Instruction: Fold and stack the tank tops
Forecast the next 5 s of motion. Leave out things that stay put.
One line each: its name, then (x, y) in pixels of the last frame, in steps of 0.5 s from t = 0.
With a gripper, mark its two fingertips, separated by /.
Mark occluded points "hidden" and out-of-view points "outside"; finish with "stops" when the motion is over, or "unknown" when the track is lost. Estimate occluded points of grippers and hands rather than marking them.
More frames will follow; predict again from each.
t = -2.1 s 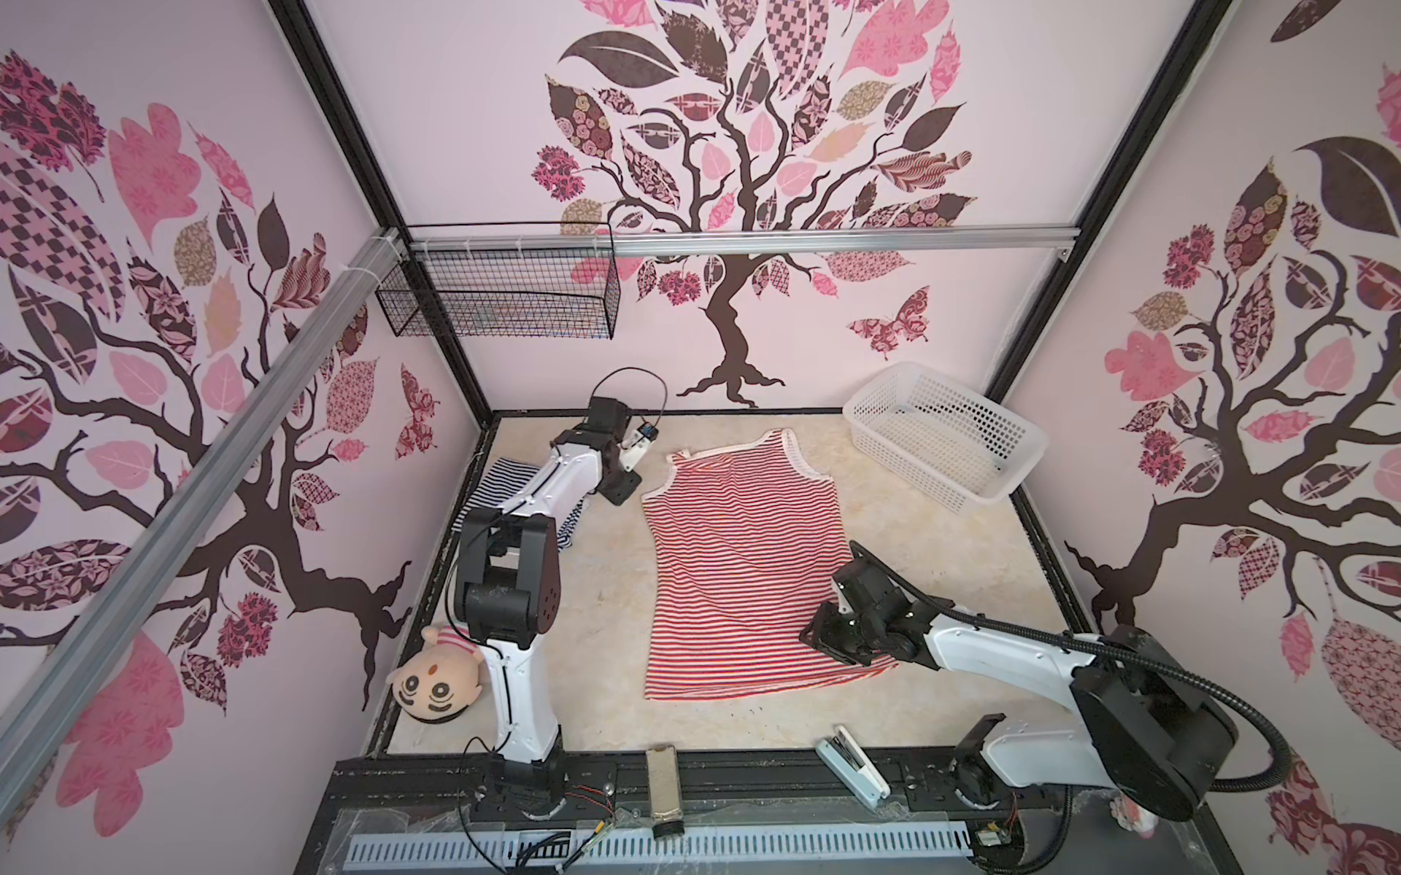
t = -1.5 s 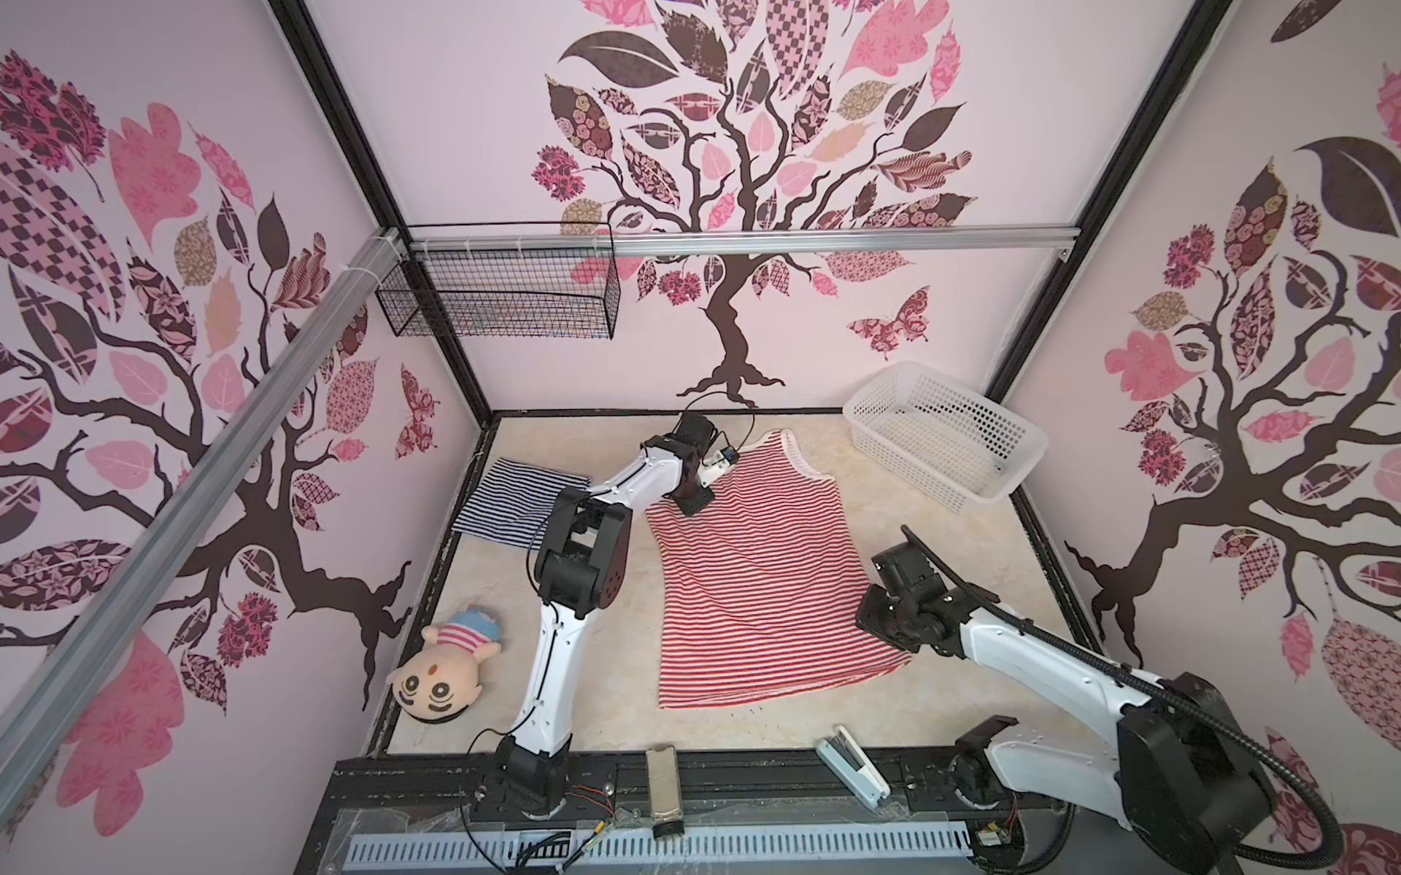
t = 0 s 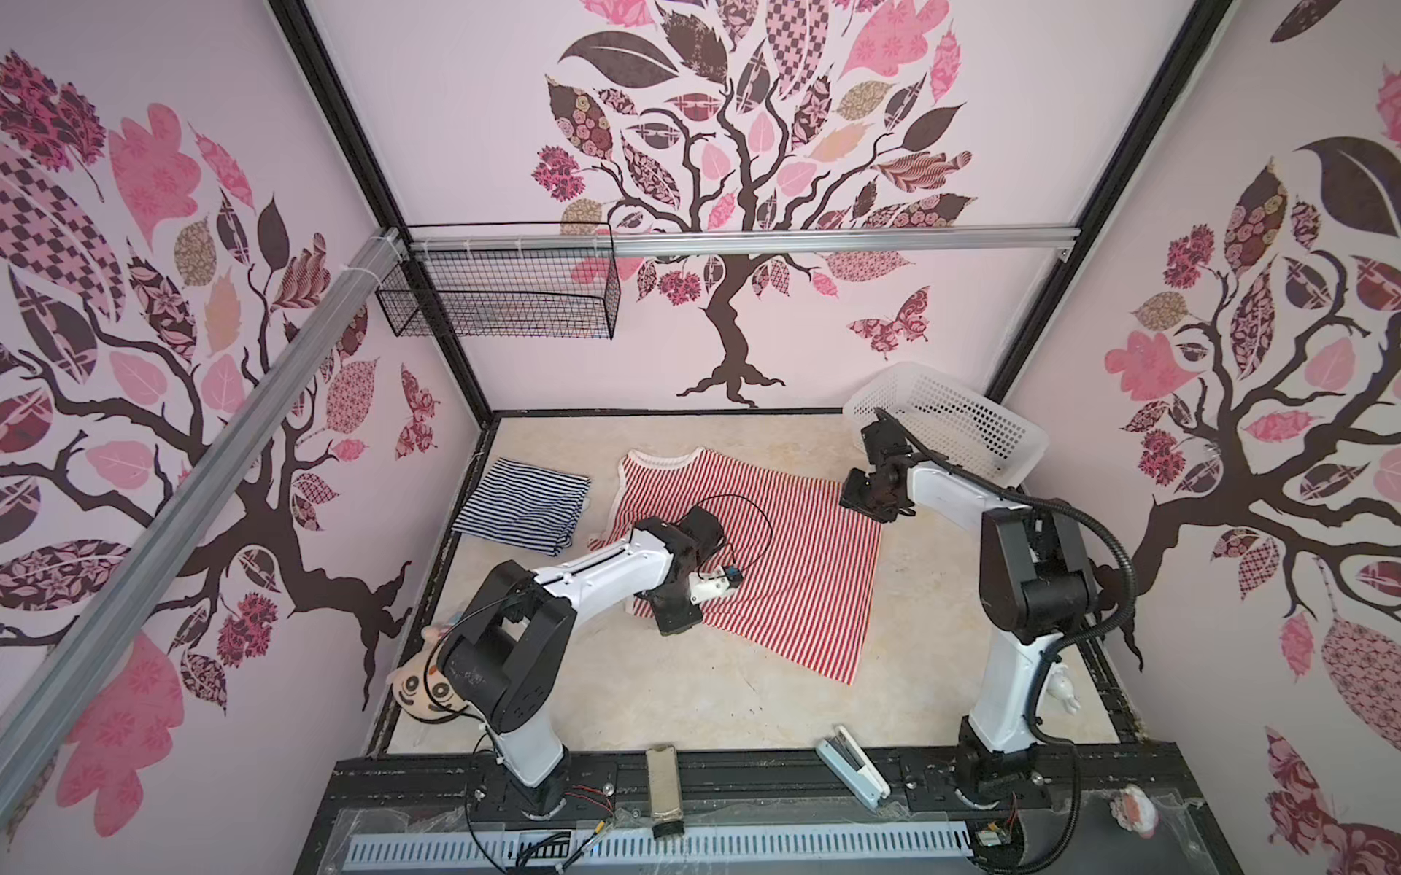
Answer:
left gripper: (668, 632)/(683, 628) (625, 564)/(639, 558) (614, 581)/(627, 575) (619, 559)/(631, 553) (626, 523)/(637, 516) (621, 515)/(632, 510) (616, 508)/(627, 503) (613, 506)/(624, 501) (621, 539)/(635, 532) (653, 633)/(670, 626) (654, 659)/(674, 653)
right gripper: (843, 499)/(852, 507) (795, 593)/(802, 603) (835, 612)/(842, 623) (852, 613)/(859, 625) (858, 615)/(865, 628) (863, 625)/(870, 637) (868, 635)/(875, 646) (866, 632)/(873, 644) (869, 613)/(876, 629) (885, 644)/(896, 659) (888, 650)/(899, 664)

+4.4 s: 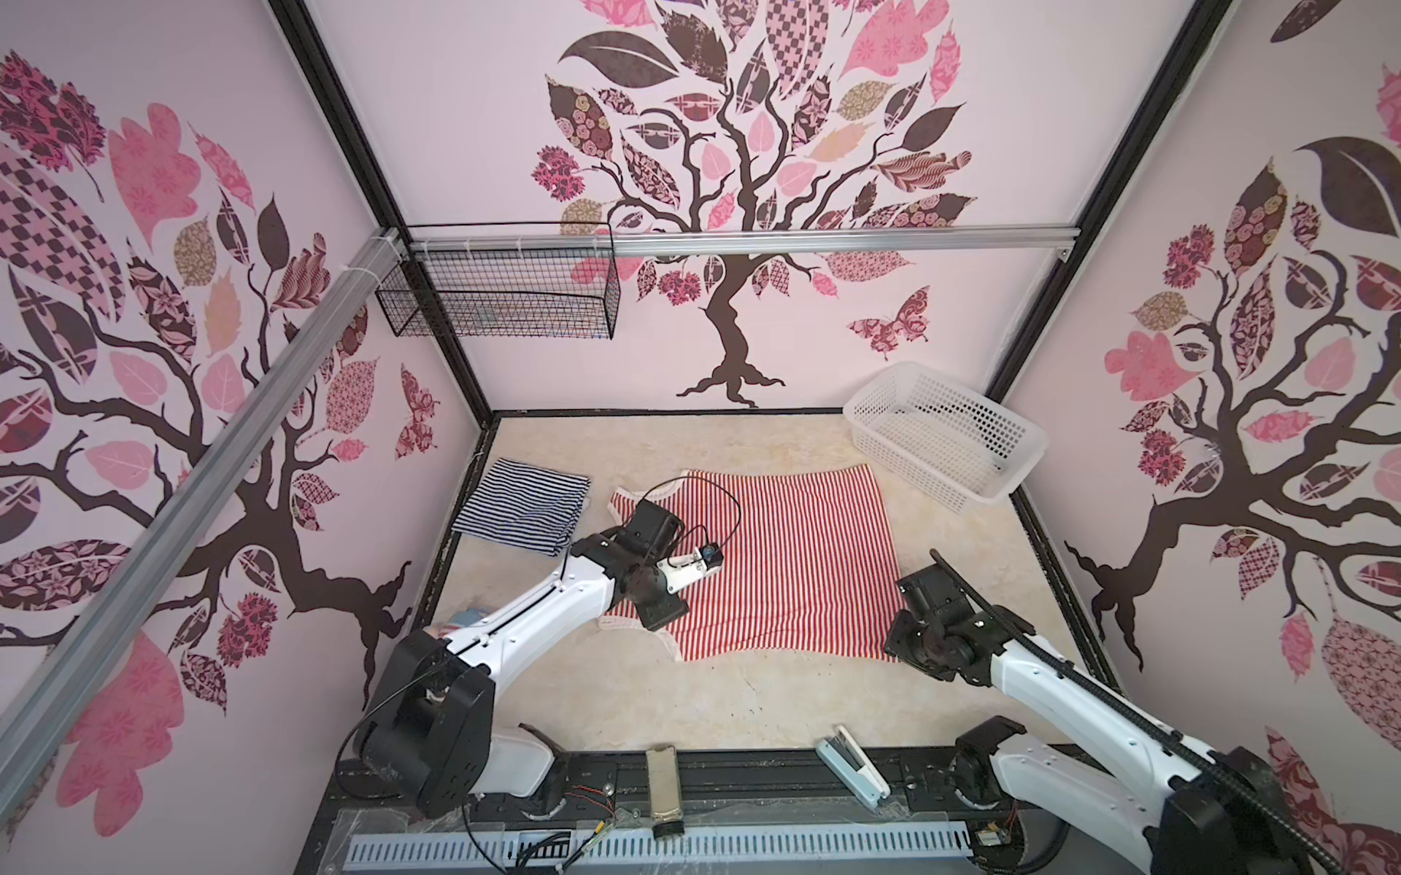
left gripper: (652, 628)/(670, 621) (653, 654)/(673, 647) (655, 680)/(676, 674) (655, 680)/(676, 674) (659, 678)/(679, 672) (661, 674)/(672, 672) (658, 681)/(668, 678) (658, 658)/(667, 656) (660, 611)/(669, 608) (660, 589)/(669, 585) (646, 601)/(655, 596)
right gripper: (884, 643)/(895, 658) (888, 649)/(899, 663) (891, 654)/(902, 667) (884, 647)/(893, 658) (884, 634)/(891, 643) (887, 637)/(891, 643) (893, 630)/(898, 636) (893, 614)/(898, 620) (877, 579)/(881, 586) (866, 556)/(871, 563) (860, 561)/(865, 568)

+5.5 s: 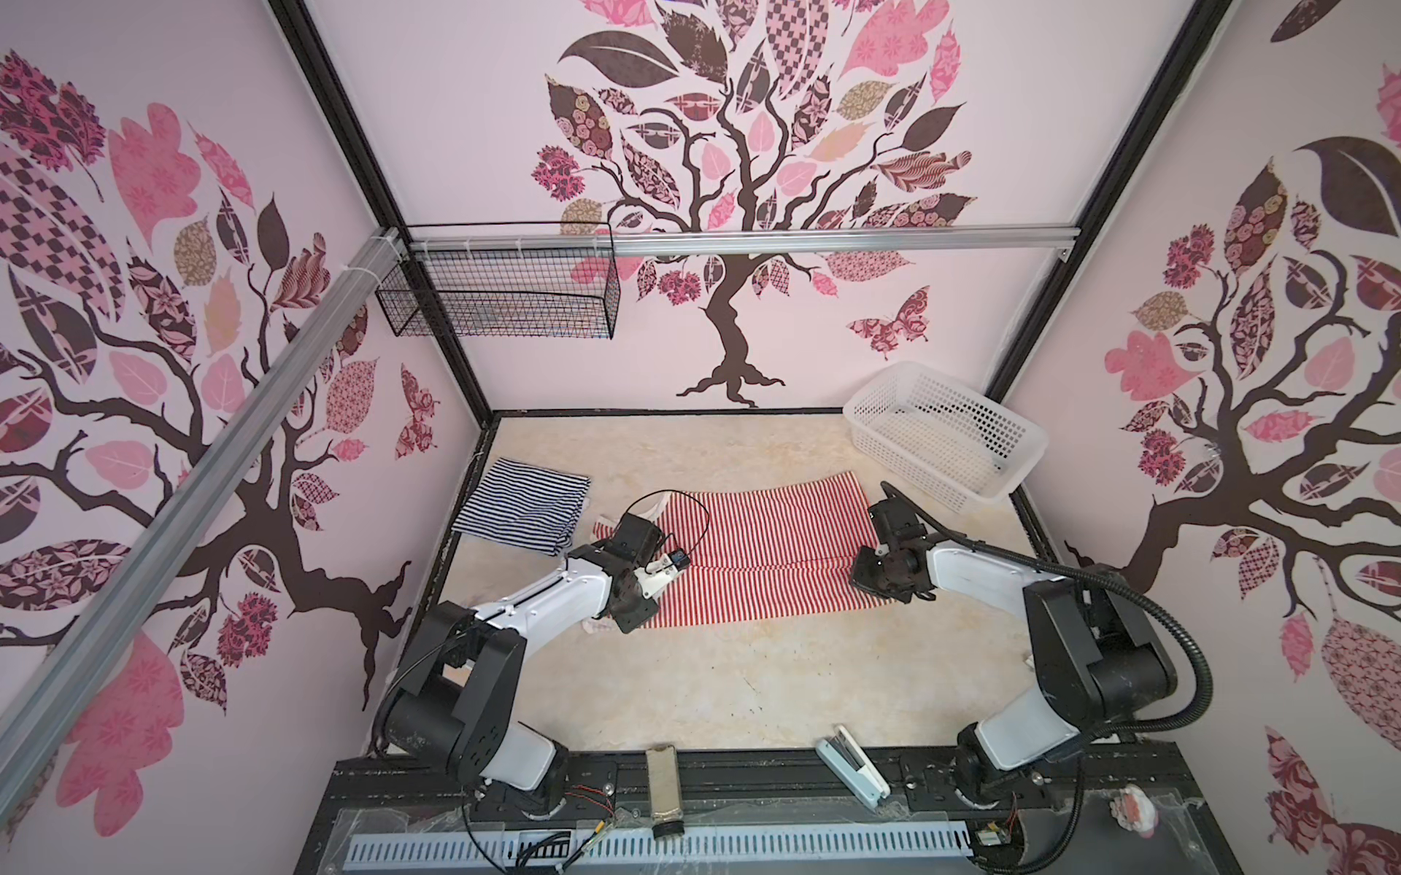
red and white striped tank top: (751, 558) (749, 548) (748, 550) (746, 582) (744, 585) (743, 587) (738, 591) stops
left gripper: (624, 630)/(635, 623) (617, 625)/(628, 618) (602, 616)/(613, 610) (590, 631)/(602, 624) (608, 625)/(621, 618) (626, 619)/(640, 611) (637, 587)/(652, 578) (644, 537)/(660, 528) (650, 532)/(665, 523) stops
right gripper: (852, 577)/(858, 586) (838, 550)/(844, 559) (845, 568)/(852, 577) (856, 625)/(863, 634) (857, 622)/(863, 631) (858, 618)/(864, 629) (857, 590)/(865, 602) (856, 545)/(867, 558) (850, 522)/(861, 534) (849, 520)/(858, 528) (850, 516)/(856, 523)

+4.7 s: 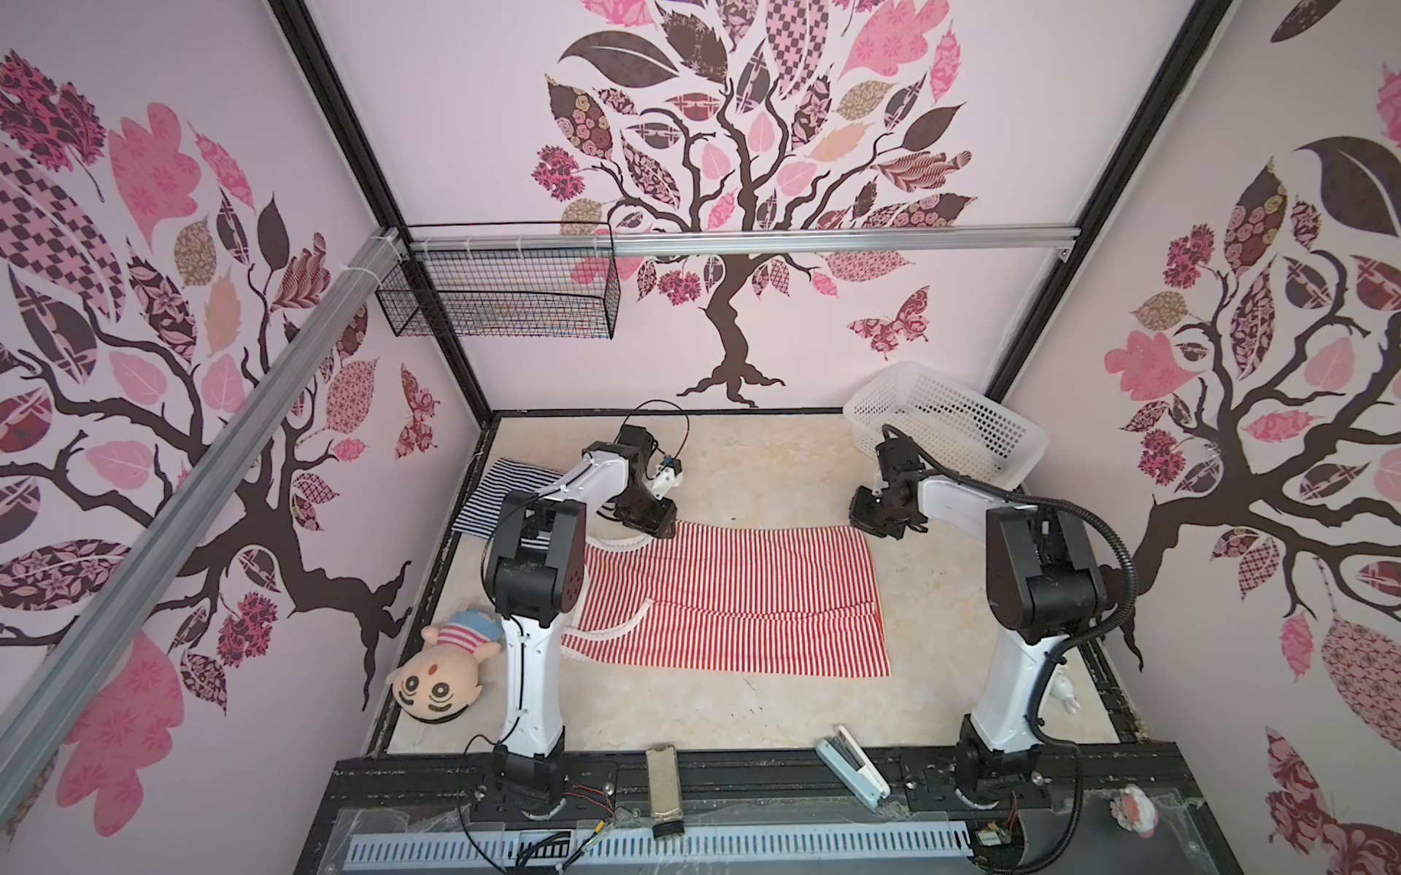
red and white striped tank top: (731, 597) (731, 595) (731, 597) (731, 605) (731, 615) (731, 618) stops
left gripper: (659, 536)/(668, 532) (657, 529)/(666, 525) (655, 529)/(664, 524) (645, 550)/(654, 546) (635, 585)/(643, 581) (644, 588)/(655, 582) (658, 583)/(671, 575) (642, 613)/(655, 605) (604, 602)/(617, 595) (585, 588)/(598, 582) (574, 583)/(585, 578)
right gripper: (849, 521)/(856, 527) (851, 514)/(856, 520) (858, 526)/(862, 533) (870, 556)/(874, 562) (875, 588)/(880, 595) (867, 592)/(872, 601) (856, 589)/(862, 600) (859, 608)/(866, 617) stops

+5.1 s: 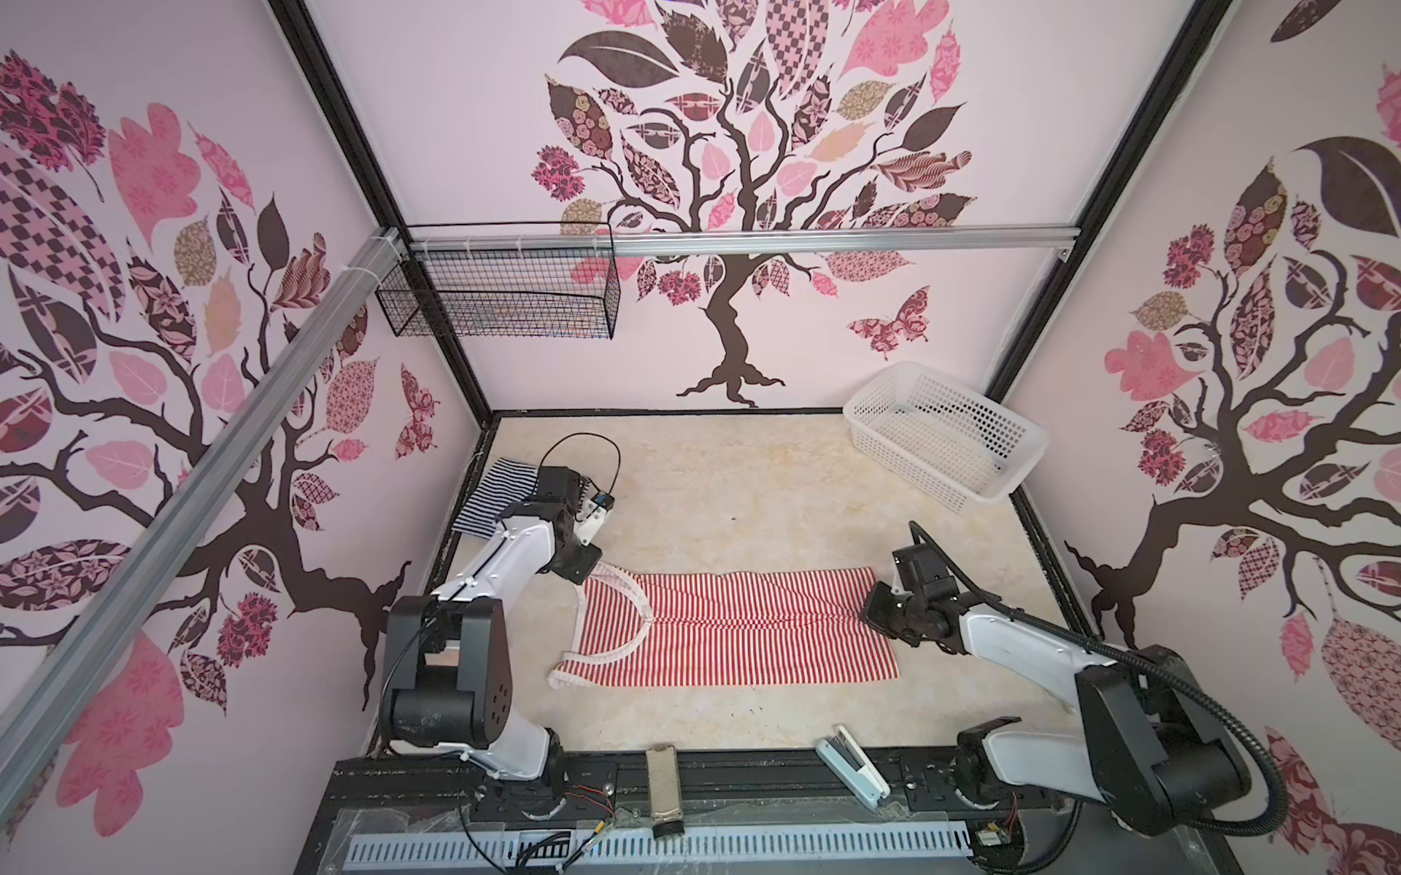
red and white striped tank top: (731, 628) (731, 630) (734, 632) (740, 637) (740, 637) (744, 624) (751, 603) (757, 582) (759, 582) (760, 578) (760, 559)
left gripper: (571, 582)/(582, 577) (556, 617)/(567, 612) (558, 622)/(569, 616) (587, 609)/(603, 602) (630, 624)/(645, 616) (651, 604)/(666, 596) (672, 561)/(685, 554) (692, 518)/(705, 512) (694, 550)/(707, 542) (697, 568)/(710, 559) (702, 530)/(715, 522)
right gripper: (860, 615)/(867, 623) (860, 615)/(867, 623) (865, 616)/(872, 625) (868, 610)/(875, 621) (860, 612)/(866, 621) (854, 615)/(860, 624) (851, 627)/(857, 637) (847, 639)/(854, 650) (840, 634)/(846, 645) (829, 633)/(835, 644) (802, 647)/(809, 658)

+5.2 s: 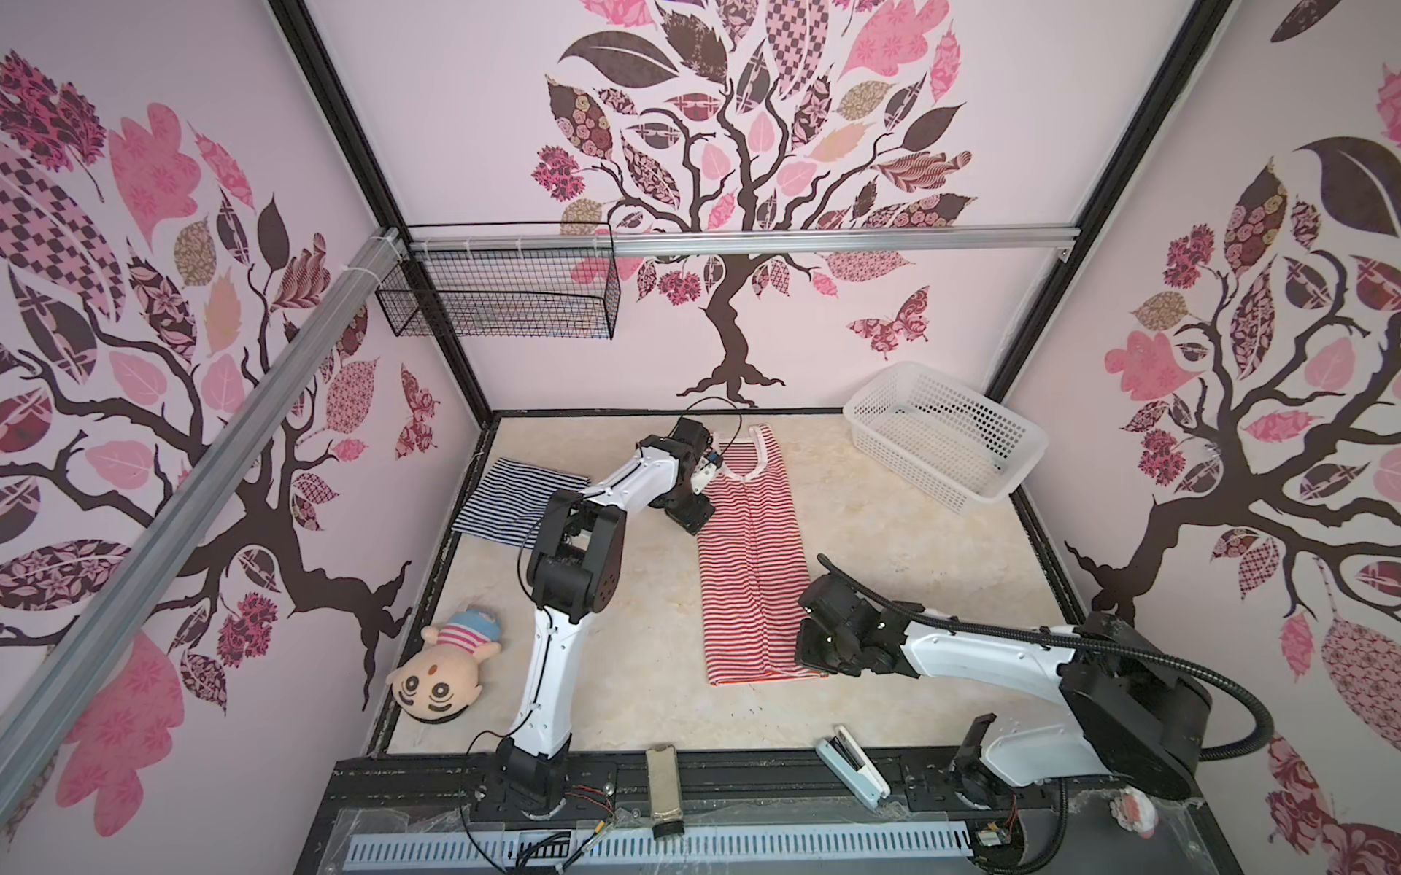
left gripper: (690, 532)/(703, 523) (676, 615)/(694, 604) (685, 674)/(705, 667) (692, 711)/(714, 709) (695, 707)/(717, 705) (698, 703)/(720, 701) (702, 701)/(719, 700) (707, 700)/(718, 700) (709, 704)/(718, 704) (711, 678)/(720, 676) (700, 628)/(708, 624)
right gripper: (797, 654)/(803, 665) (812, 641)/(823, 656) (814, 656)/(825, 672) (812, 663)/(823, 676) (813, 663)/(822, 674) (814, 663)/(821, 672) (813, 660)/(819, 668) (812, 656)/(817, 663) (814, 654)/(819, 661) (819, 613)/(823, 620) (806, 568)/(811, 575)

